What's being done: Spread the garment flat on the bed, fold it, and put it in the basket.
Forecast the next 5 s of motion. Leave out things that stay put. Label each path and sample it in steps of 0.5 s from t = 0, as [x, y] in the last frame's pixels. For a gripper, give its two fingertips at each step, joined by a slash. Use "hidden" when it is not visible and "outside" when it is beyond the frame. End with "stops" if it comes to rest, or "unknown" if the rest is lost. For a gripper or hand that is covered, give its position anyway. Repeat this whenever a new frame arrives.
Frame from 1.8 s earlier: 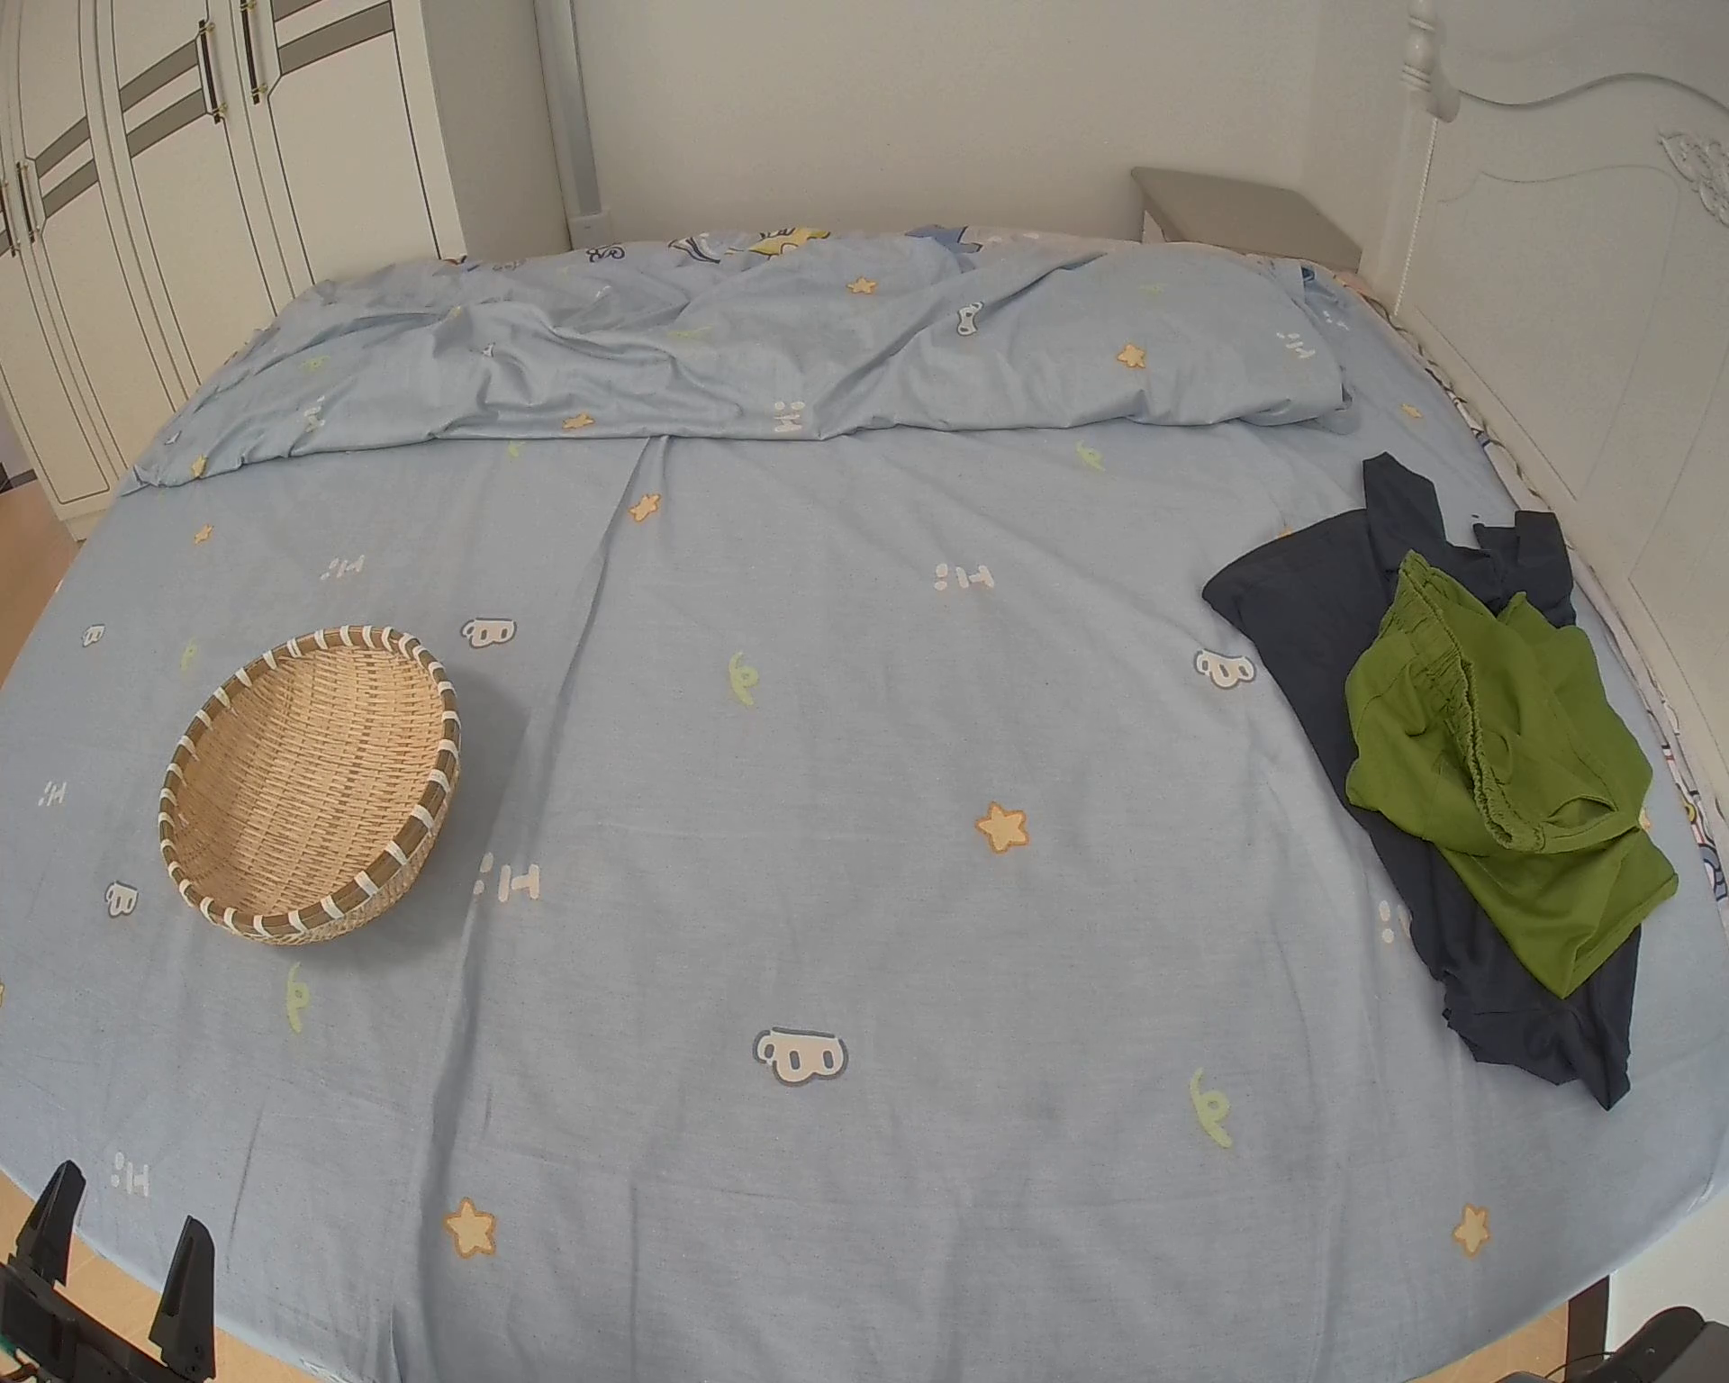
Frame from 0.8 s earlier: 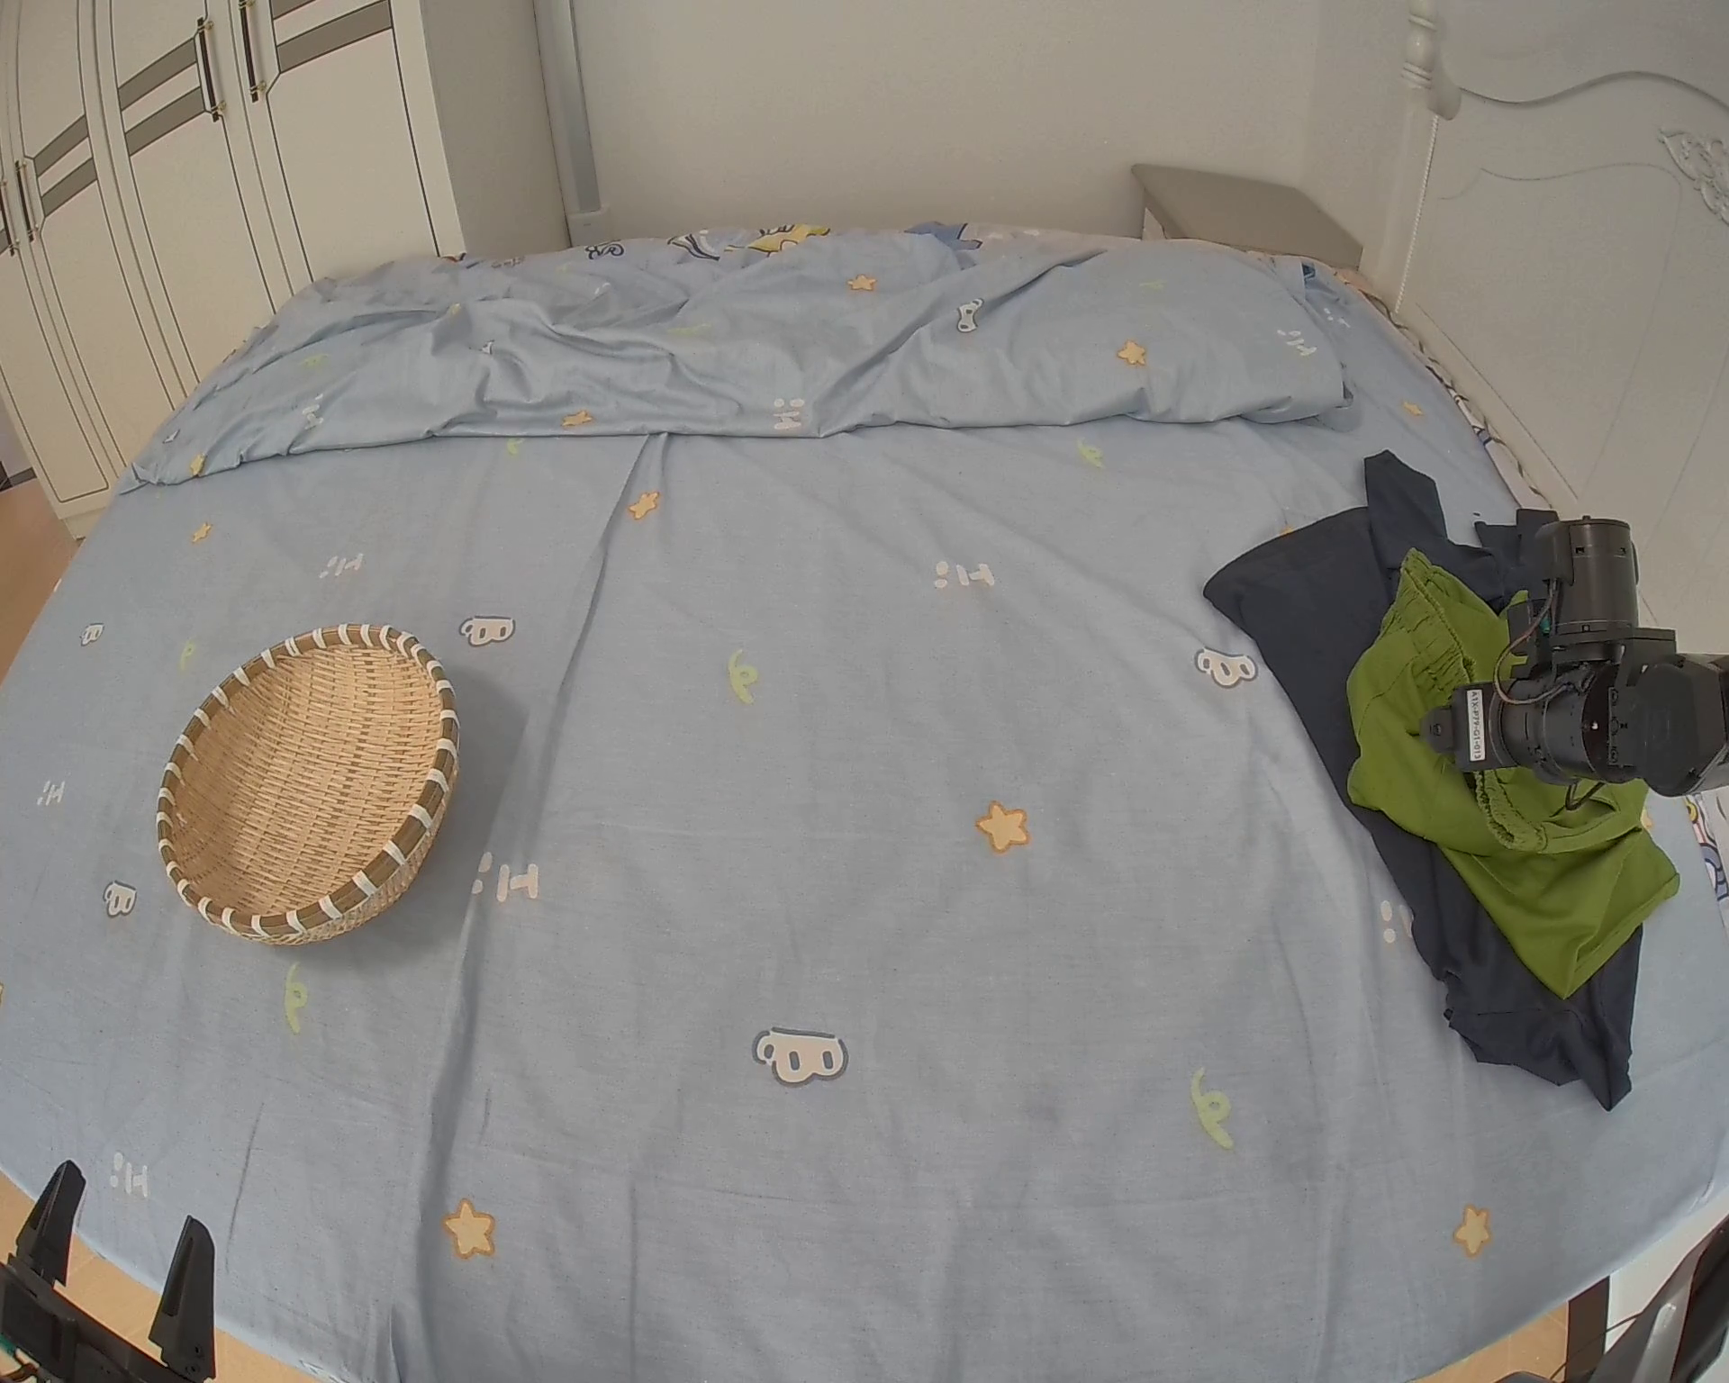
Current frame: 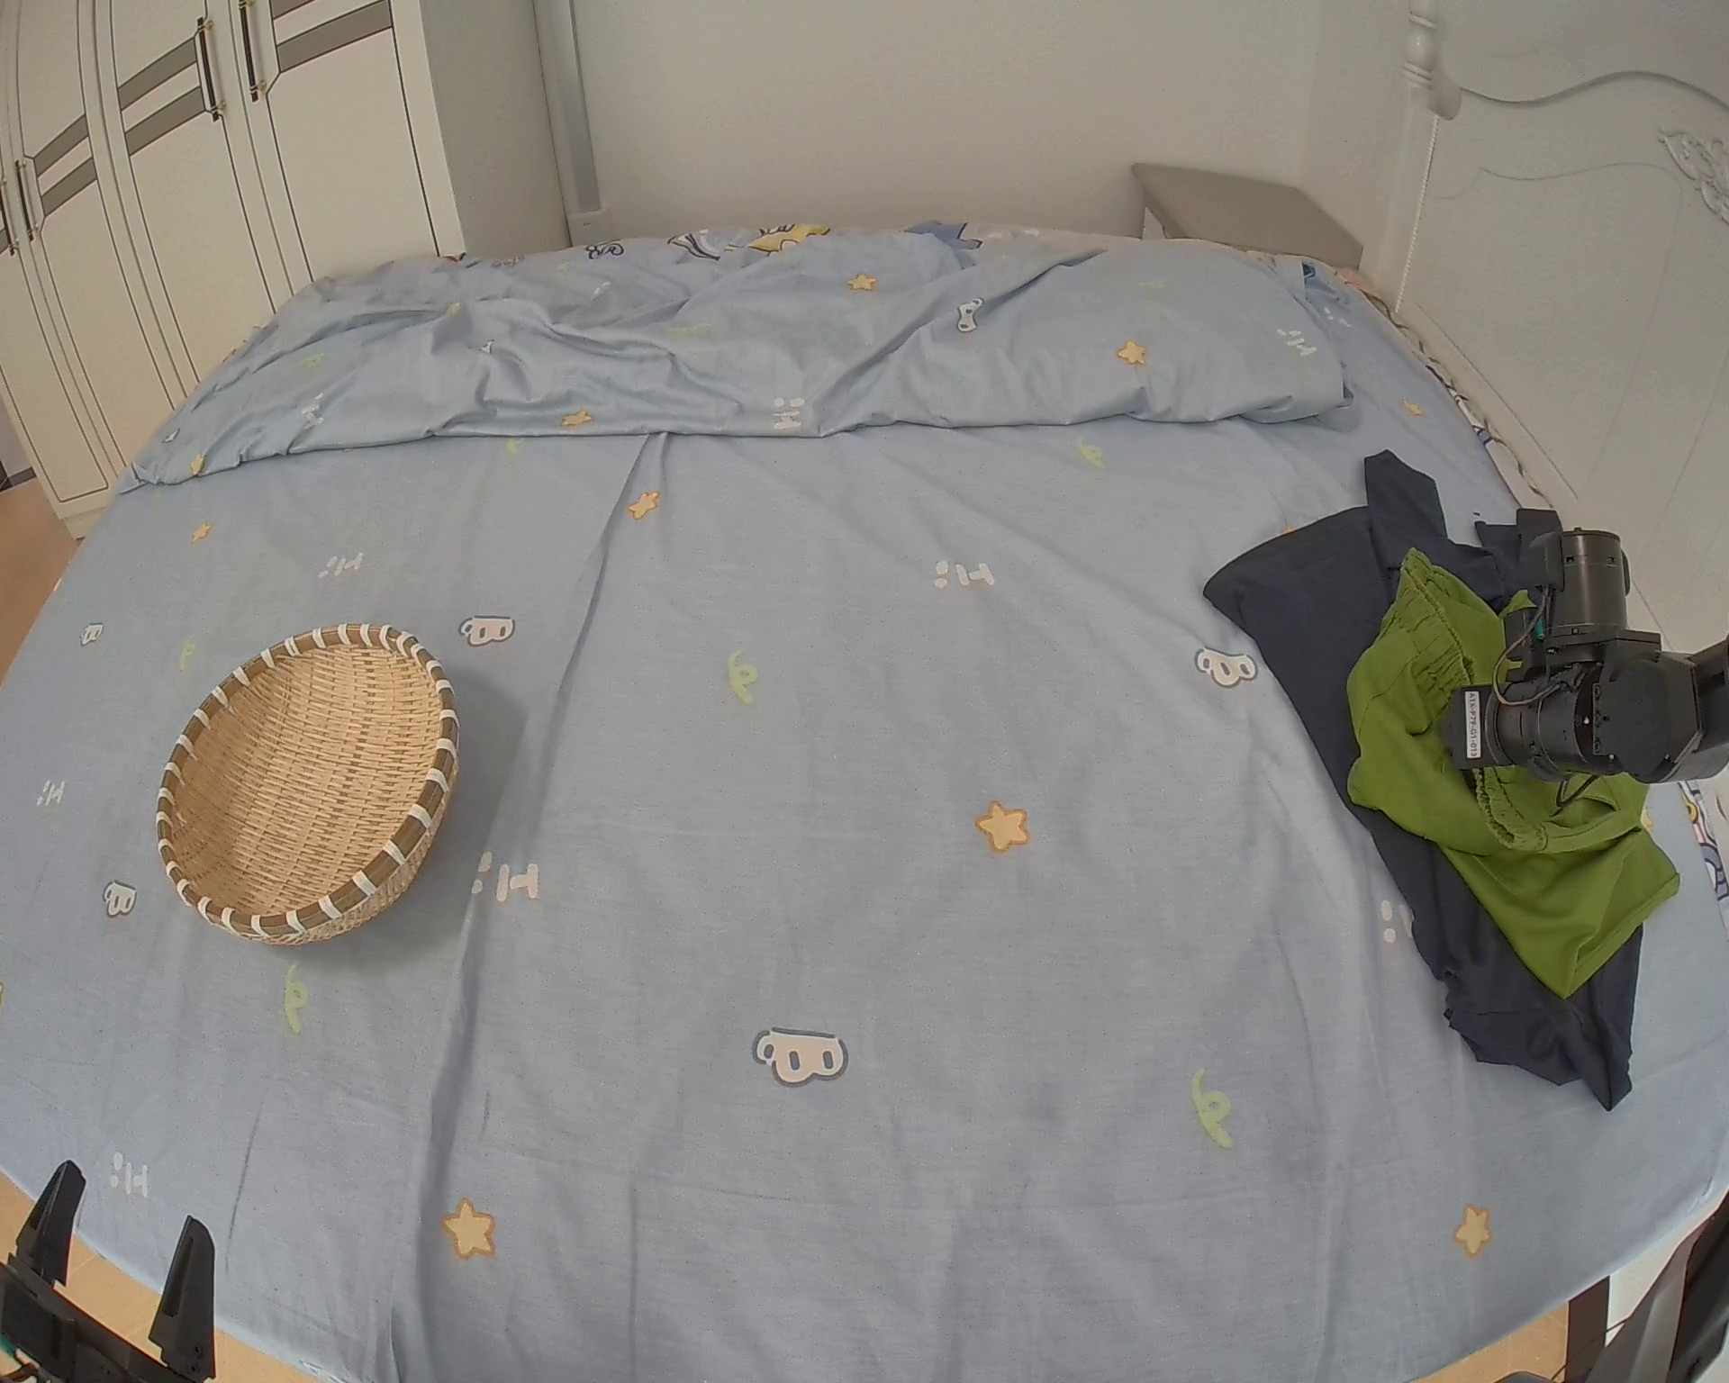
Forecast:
green shorts: [1502, 767] [1504, 767] [1492, 780] [1306, 887] [1078, 1017] [1015, 1042] [994, 1041] stops
robot's left gripper: [70, 1157]/[188, 1216] [70, 1157]/[188, 1216] [70, 1157]/[188, 1216] [70, 1157]/[188, 1216] [70, 1157]/[188, 1216] [70, 1157]/[188, 1216] [70, 1157]/[188, 1216] [71, 1156]/[191, 1219] [20, 1073]/[101, 1184] [296, 1069]/[366, 1132] [521, 1194]/[604, 1208]
robot's right gripper: [1435, 731]/[1503, 723] [1452, 748]/[1462, 747] [1384, 727]/[1397, 729] [1103, 715]/[1120, 719] [683, 913]/[708, 911] [529, 1058]/[733, 1025] [719, 970]/[922, 954] [1181, 912]/[1294, 938] [1322, 1000]/[1404, 1017] [1333, 942]/[1414, 954] [1312, 931]/[1385, 946]

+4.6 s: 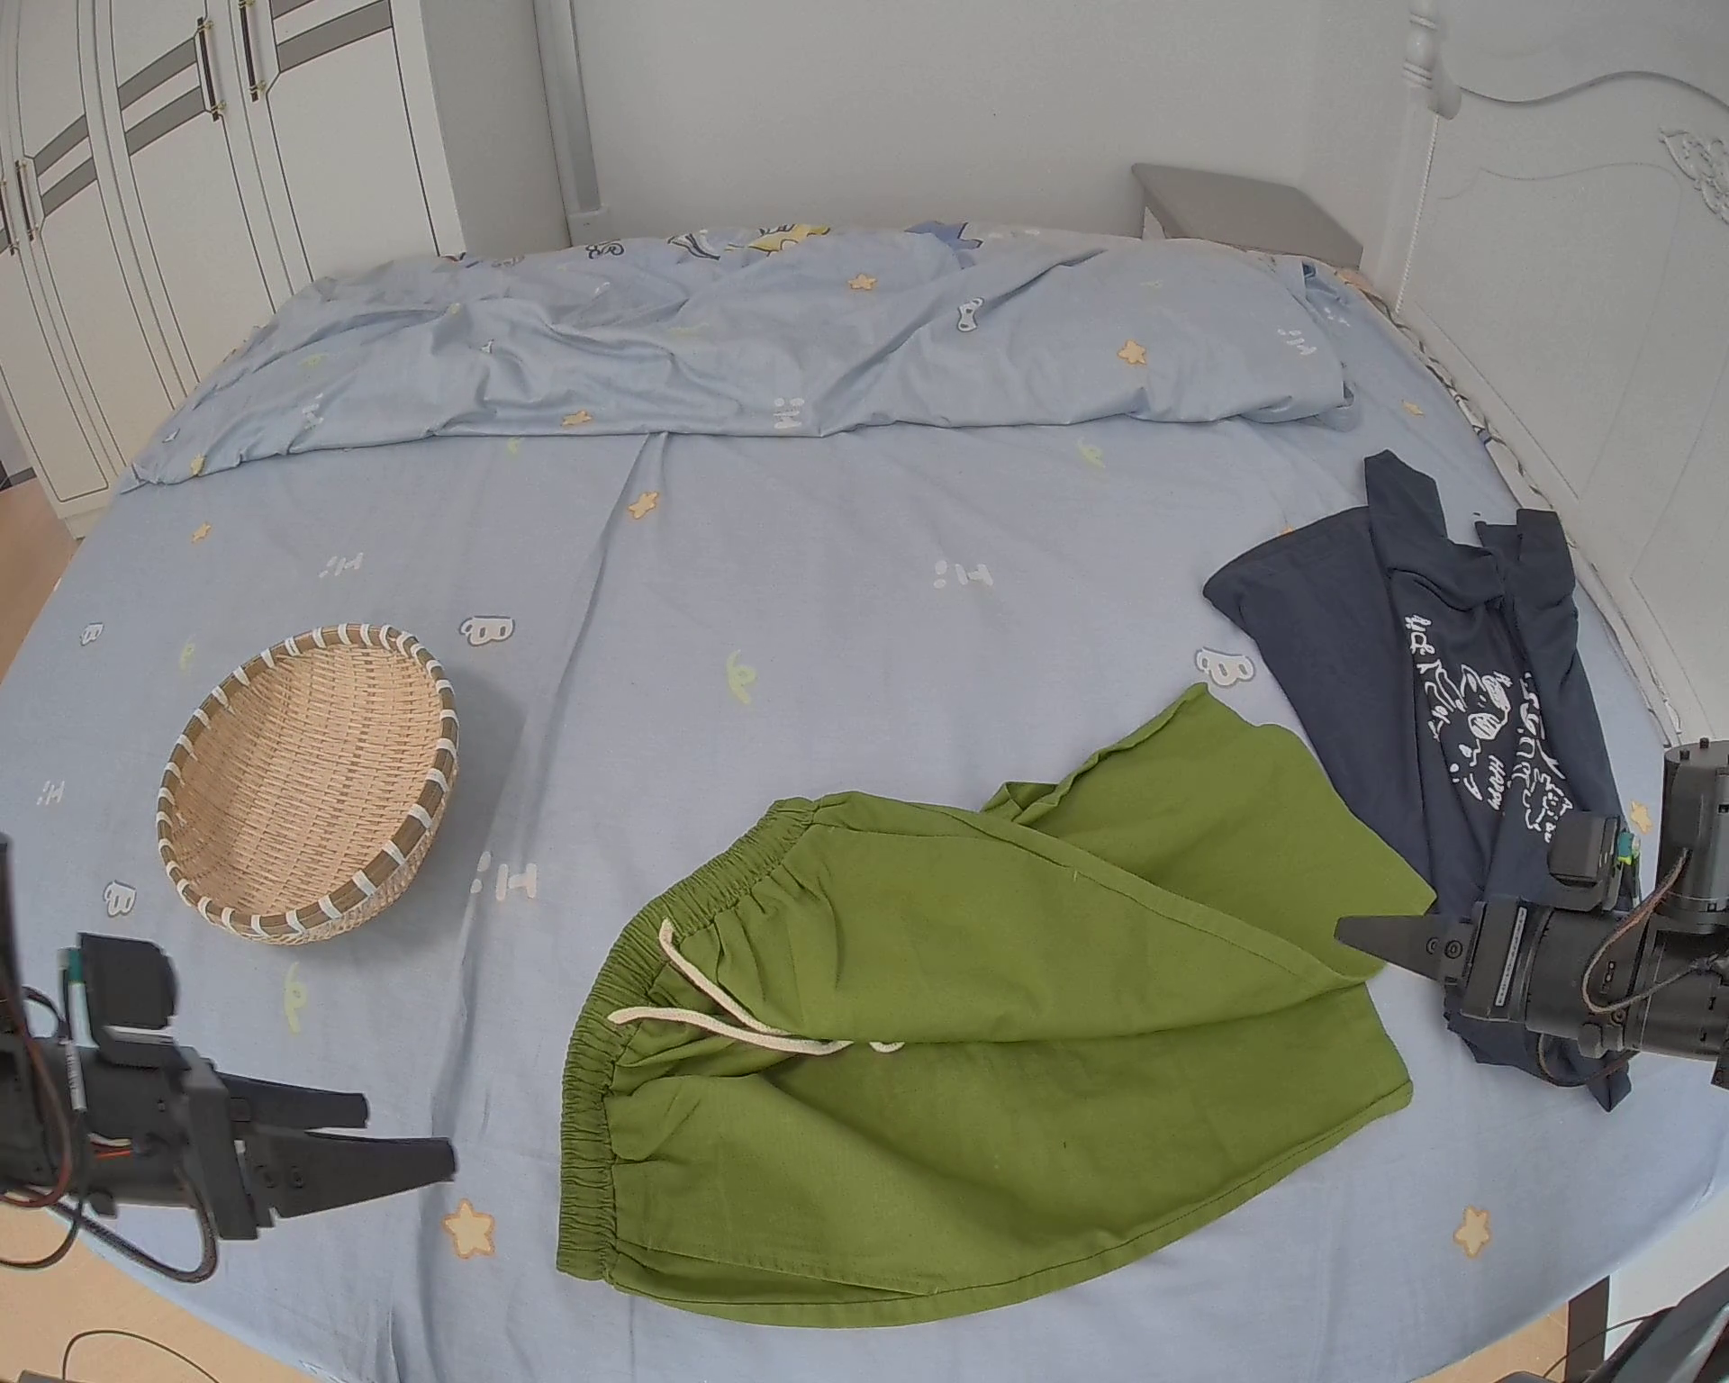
green shorts: [986, 1040] [986, 1040] [986, 1040] [963, 1042] [930, 1047] [922, 1050] [921, 1051] [919, 1052] [915, 1061] [913, 1094] [916, 1121]
robot's left gripper: [354, 1090]/[431, 1139] [543, 1208]/[626, 1214] [580, 1216]/[660, 1206] [573, 1206]/[582, 1204] [490, 1205]/[497, 1202] [489, 1213]/[496, 1211] [491, 1214]/[499, 1212] [488, 1209]/[496, 1206] [476, 1217]/[484, 1216] [460, 1255]/[468, 1255] [459, 1279]/[468, 1279]
robot's right gripper: [1330, 934]/[1412, 947] [1309, 934]/[1379, 950] [1303, 945]/[1372, 959] [1292, 1006]/[1358, 1015] [1298, 1130]/[1365, 1131] [1283, 1168]/[1346, 1161] [1270, 1156]/[1328, 1156] [1287, 1147]/[1304, 1147] [1302, 1166]/[1306, 1167] [1320, 1252]/[1325, 1251] [1327, 1282]/[1333, 1281]

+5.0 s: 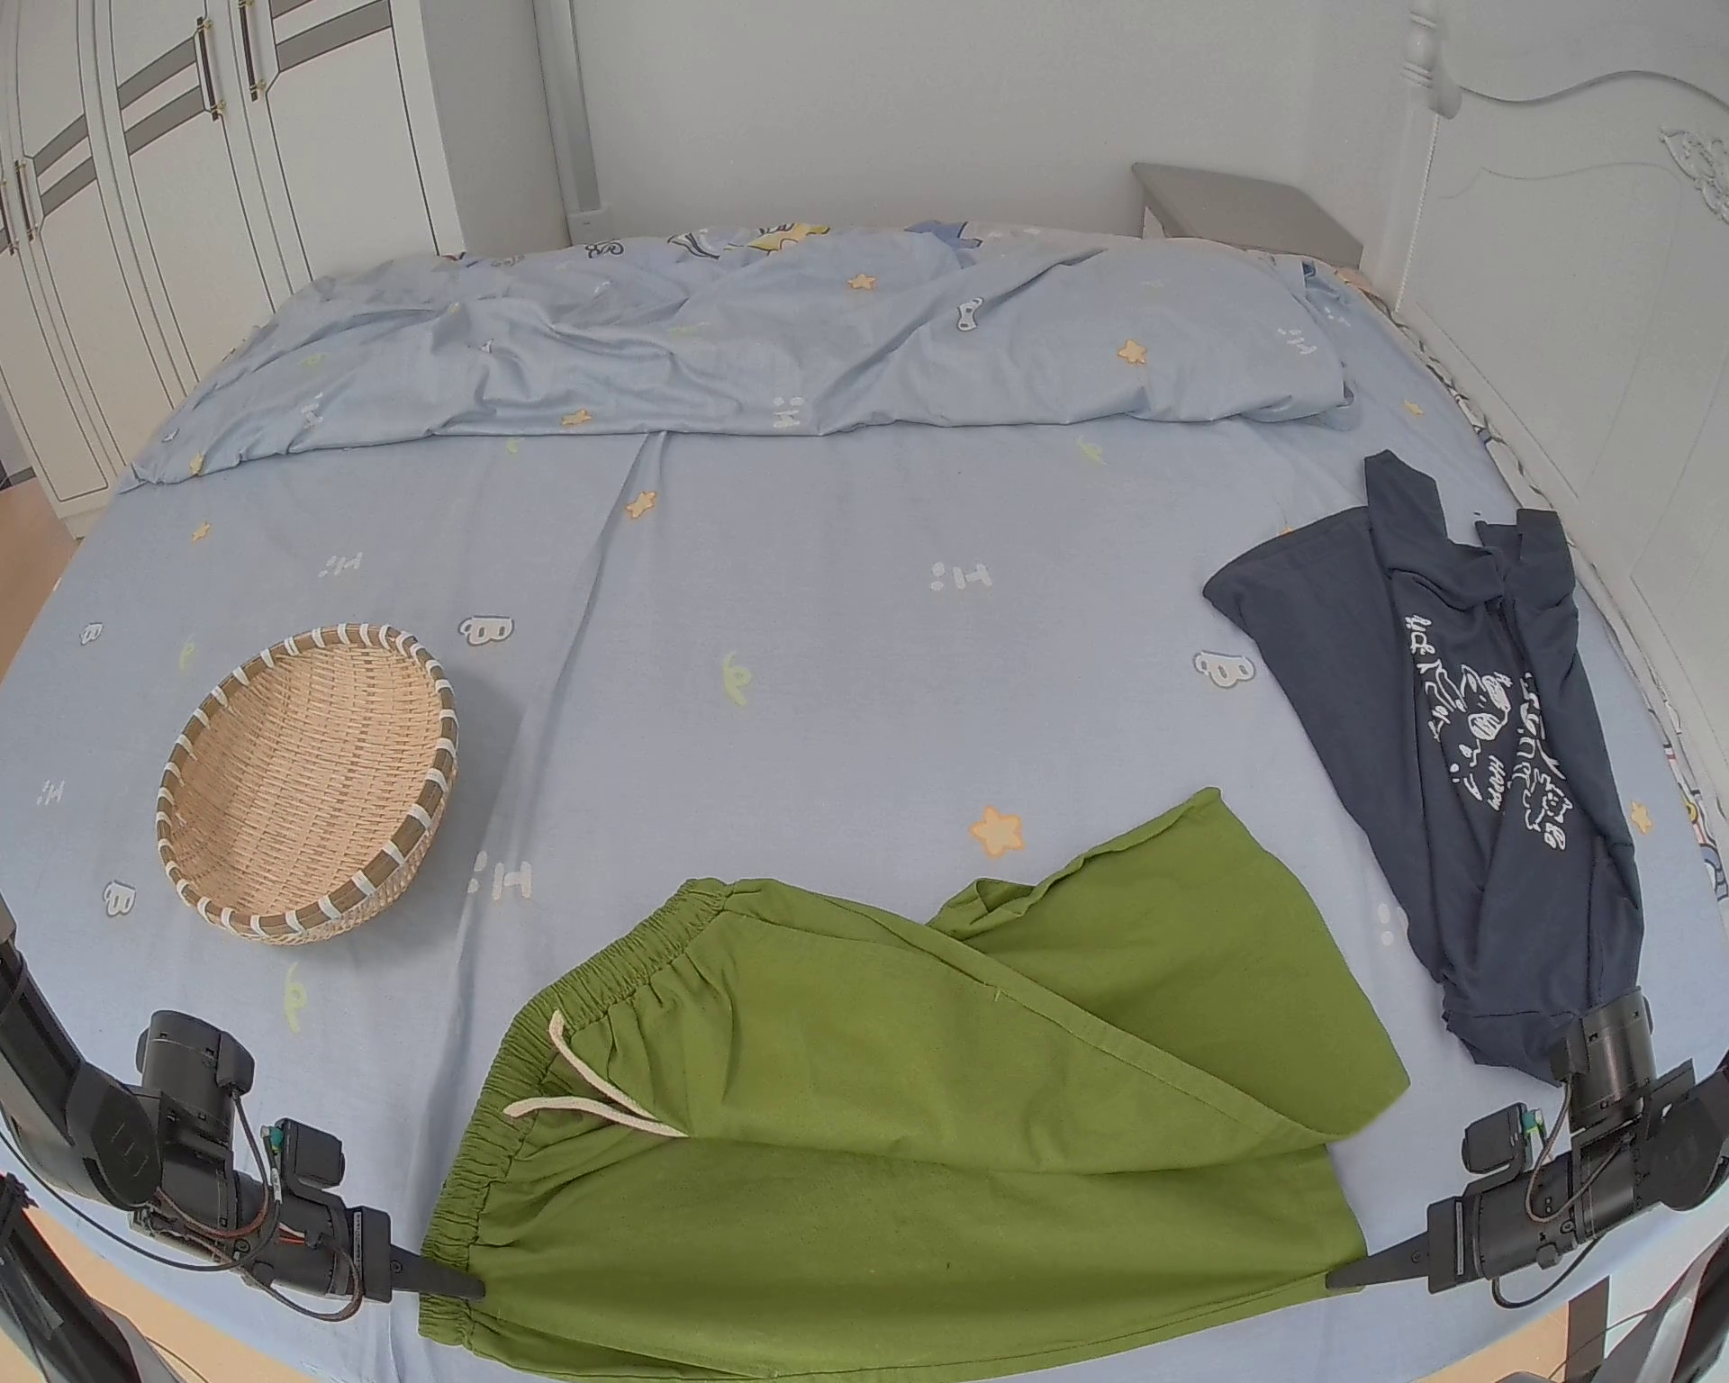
green shorts: [916, 1121] [916, 1126] [916, 1126] [916, 1126] [916, 1126] [916, 1126] [916, 1126] [916, 1126] [899, 1109] [886, 1092] [879, 1084]
robot's left gripper: [459, 1279]/[468, 1279] [462, 1289]/[470, 1289] [426, 1268]/[501, 1273] [403, 1083]/[469, 1058] [500, 763]/[591, 706] [602, 865]/[704, 824] [639, 920]/[743, 885] [685, 930]/[694, 927] [629, 860]/[639, 857] [582, 815]/[590, 811] [569, 795]/[577, 791]
robot's right gripper: [1327, 1282]/[1333, 1281] [1326, 1291]/[1331, 1290] [1296, 1289]/[1358, 1276] [1351, 1180]/[1409, 1166] [1373, 946]/[1427, 933] [1329, 889]/[1387, 869] [1321, 895]/[1380, 874] [1318, 899]/[1378, 879] [1321, 895]/[1381, 876] [1327, 892]/[1388, 885] [1326, 926]/[1383, 923]

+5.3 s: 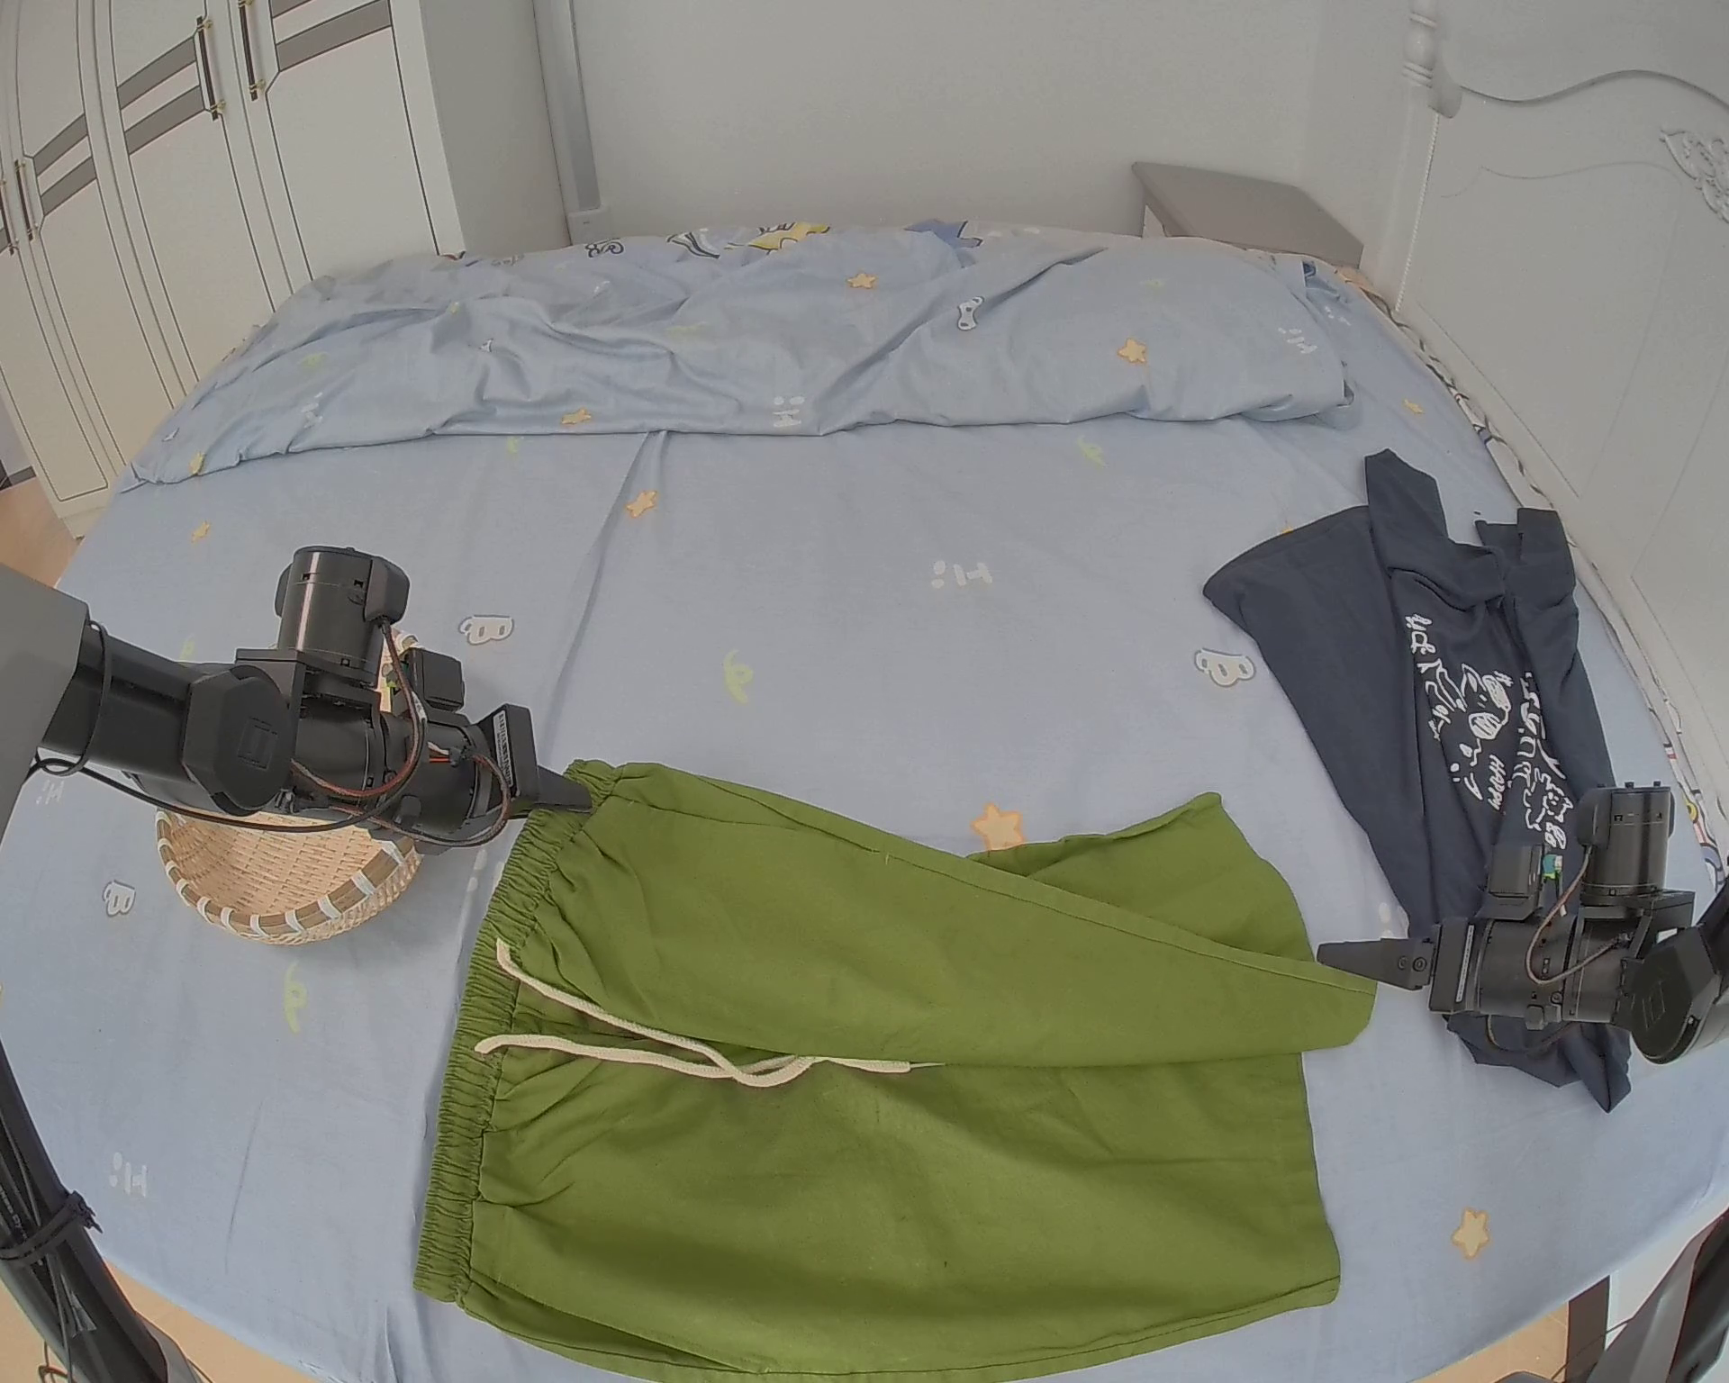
green shorts: [875, 1080] [875, 1080] [875, 1079] [878, 1062] [886, 1024] [882, 993] [885, 1002] [890, 1004] [886, 990] [883, 976] [882, 968]
robot's left gripper: [568, 793]/[577, 789] [569, 793]/[577, 789] [568, 791]/[577, 787] [563, 795]/[572, 791] [523, 734]/[530, 730] [494, 716]/[501, 712] [498, 727]/[505, 724] [499, 716]/[506, 713] [500, 715]/[507, 712] [497, 703]/[505, 700] [498, 688]/[505, 685]
robot's right gripper: [1314, 957]/[1371, 952] [1293, 982]/[1351, 974] [1318, 990]/[1323, 989] [1325, 965]/[1330, 965] [1334, 777]/[1339, 777] [1297, 596]/[1303, 597] [1294, 681]/[1301, 681] [1349, 758]/[1355, 756] [1305, 637]/[1311, 637] [1232, 574]/[1239, 574] [1220, 590]/[1226, 590]

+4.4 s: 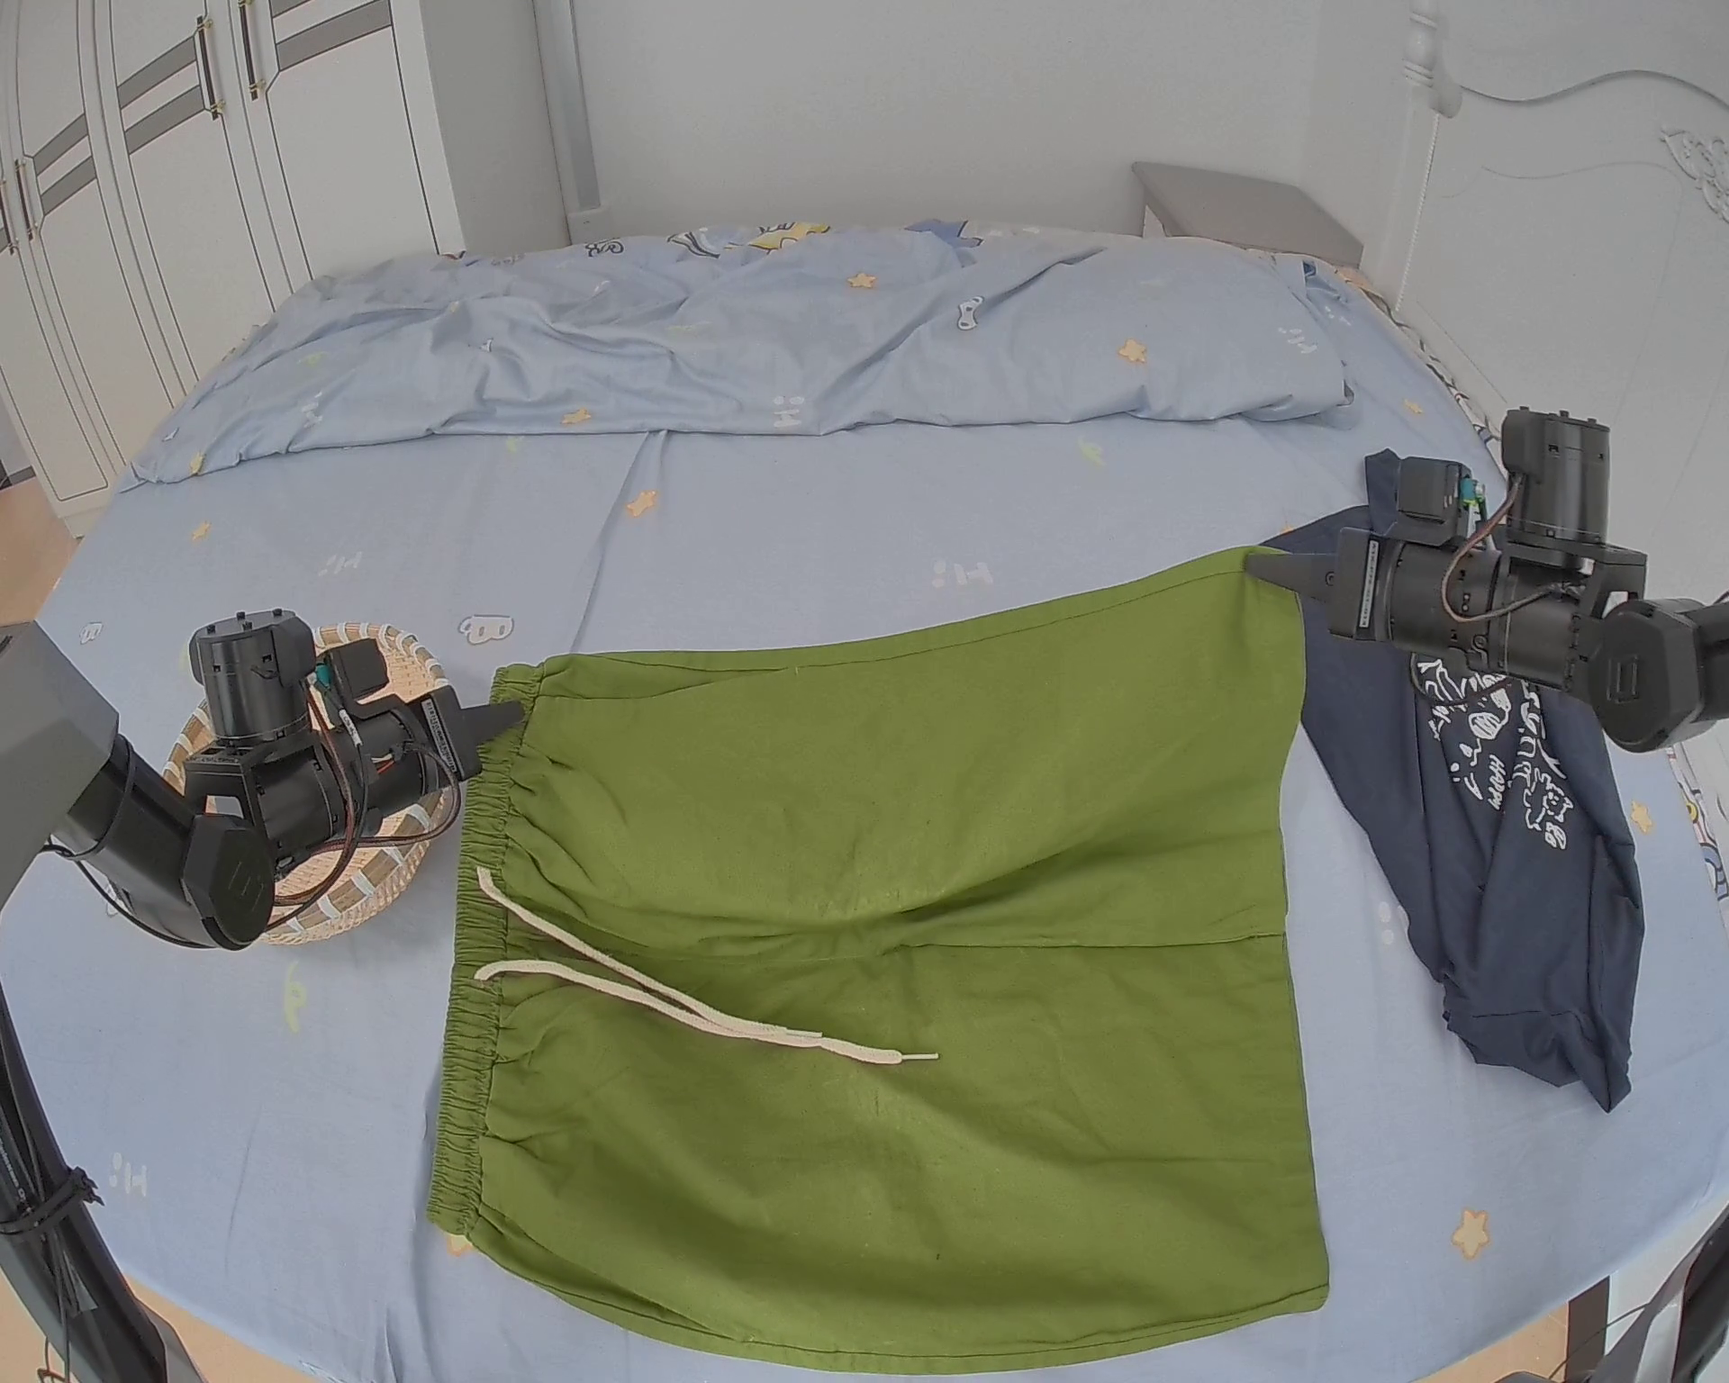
robot's left gripper: [500, 704]/[507, 701] [497, 688]/[504, 685] [499, 681]/[506, 678] [503, 672]/[510, 669] [481, 682]/[561, 655] [486, 687]/[572, 657] [435, 960]/[515, 927] [406, 1160]/[481, 1134] [445, 1156]/[524, 1144] [472, 1156]/[492, 1152] [452, 1168]/[460, 1166]
robot's right gripper: [1242, 569]/[1249, 570] [1221, 588]/[1227, 588] [1202, 590]/[1208, 590] [1191, 604]/[1198, 605] [1150, 612]/[1226, 619] [1202, 633]/[1278, 648] [1309, 868]/[1380, 879] [1350, 1014]/[1414, 1003] [1331, 987]/[1396, 975] [1328, 995]/[1394, 984] [1322, 1090]/[1389, 1070]

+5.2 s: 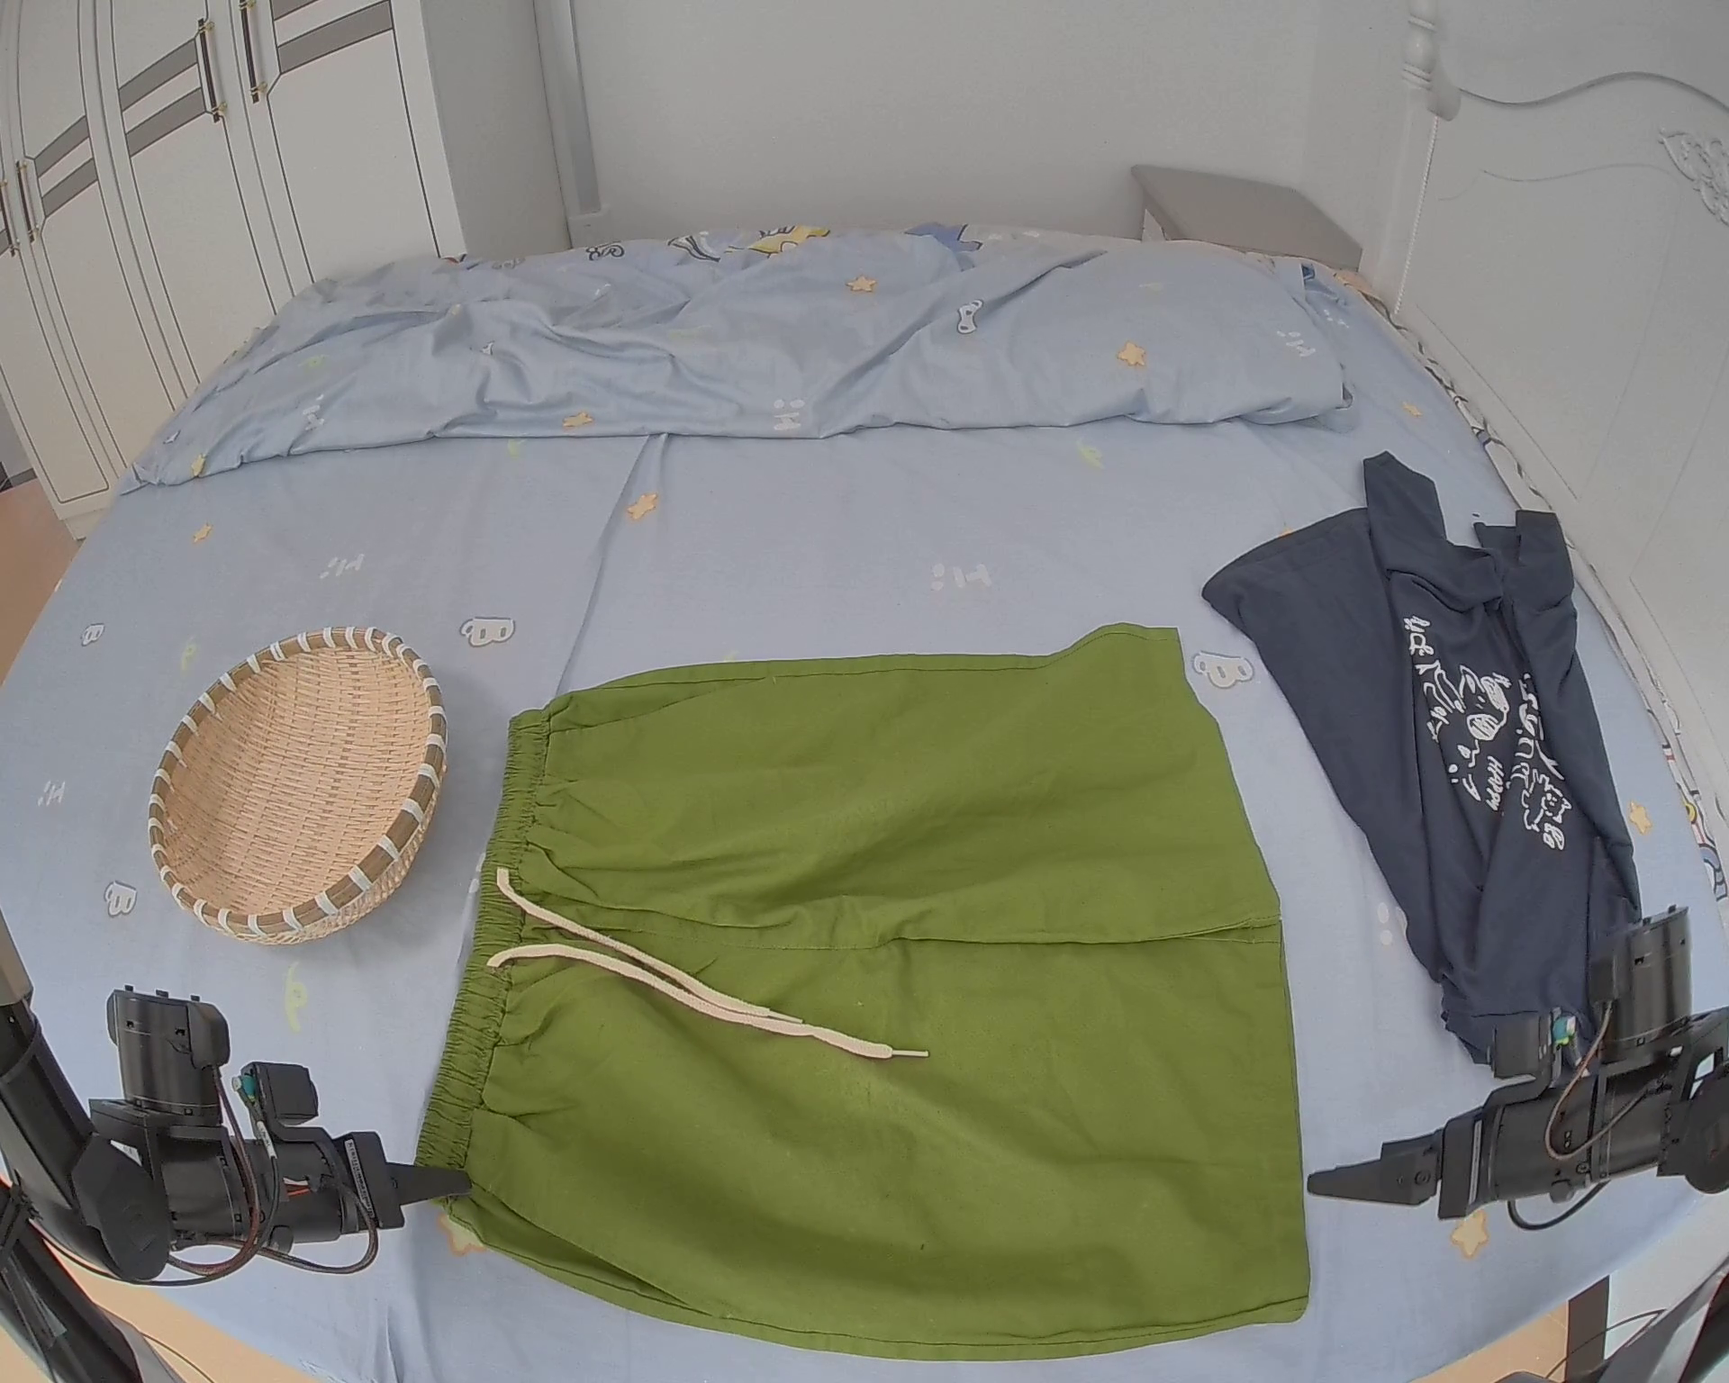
green shorts: [875, 991] [875, 993] [875, 994] [875, 996] [874, 1003] [873, 1024] [873, 1016] [880, 938] [888, 864] [887, 836] [889, 815]
robot's left gripper: [449, 1175]/[457, 1173] [449, 1173]/[458, 1171] [449, 1175]/[458, 1173] [447, 1175]/[456, 1173] [446, 1190]/[454, 1188] [417, 1247]/[427, 1248] [413, 1252]/[423, 1253] [425, 1055]/[432, 1048] [402, 839]/[409, 828] [436, 810]/[444, 799] [447, 786]/[455, 775]
robot's right gripper: [1304, 1181]/[1374, 1151] [1234, 1326]/[1306, 1277] [1210, 1340]/[1276, 1289] [1228, 1340]/[1275, 1308] [1266, 1323]/[1272, 1320] [1283, 1345]/[1289, 1342] [1303, 1317]/[1309, 1313] [1321, 1037]/[1326, 1035] [1298, 747]/[1304, 749] [1255, 669]/[1261, 672] [1229, 598]/[1235, 602]

